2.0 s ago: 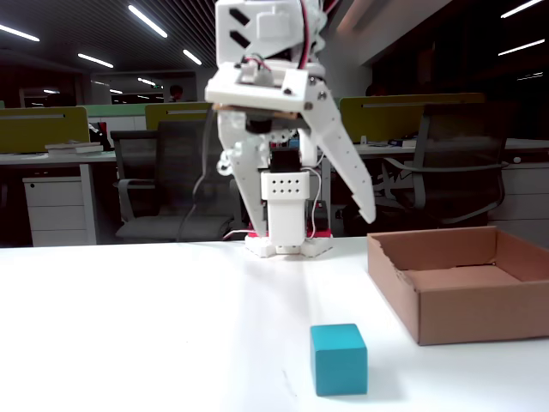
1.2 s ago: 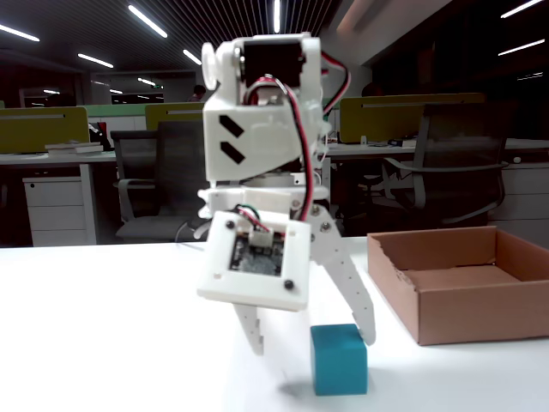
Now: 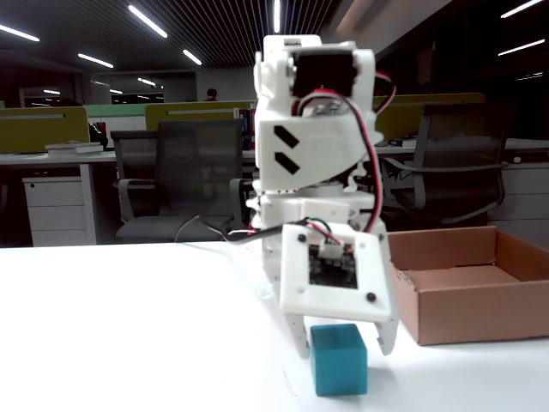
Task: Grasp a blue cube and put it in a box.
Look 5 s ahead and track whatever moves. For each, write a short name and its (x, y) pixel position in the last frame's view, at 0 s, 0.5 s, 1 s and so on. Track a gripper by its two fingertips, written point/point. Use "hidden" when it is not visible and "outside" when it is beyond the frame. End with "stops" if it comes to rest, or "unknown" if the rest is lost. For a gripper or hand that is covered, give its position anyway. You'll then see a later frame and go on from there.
blue cube: (339, 360) (339, 360) (336, 361) (335, 361) (359, 259) (432, 173) (444, 208) (456, 244) (460, 269) (461, 275) (461, 275)
white robot gripper: (305, 357)/(386, 354) (305, 366)/(373, 367) (305, 367)/(367, 369) (304, 367)/(366, 371) (326, 265)/(391, 265) (407, 183)/(461, 174) (423, 216)/(473, 206) (439, 250)/(484, 237) (443, 277)/(486, 266) (444, 282)/(493, 276) (435, 249)/(490, 238)

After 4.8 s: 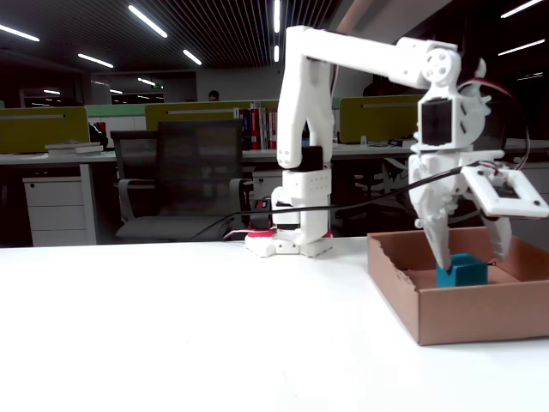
white robot gripper: (446, 269)/(502, 258) (419, 221)/(473, 209) (384, 229)/(432, 216) (366, 242)/(408, 227) (374, 249)/(414, 233) (375, 243)/(415, 227) (374, 241)/(414, 225) (387, 237)/(423, 221) (390, 239)/(424, 224) (390, 239)/(422, 225) (386, 239)/(417, 226)

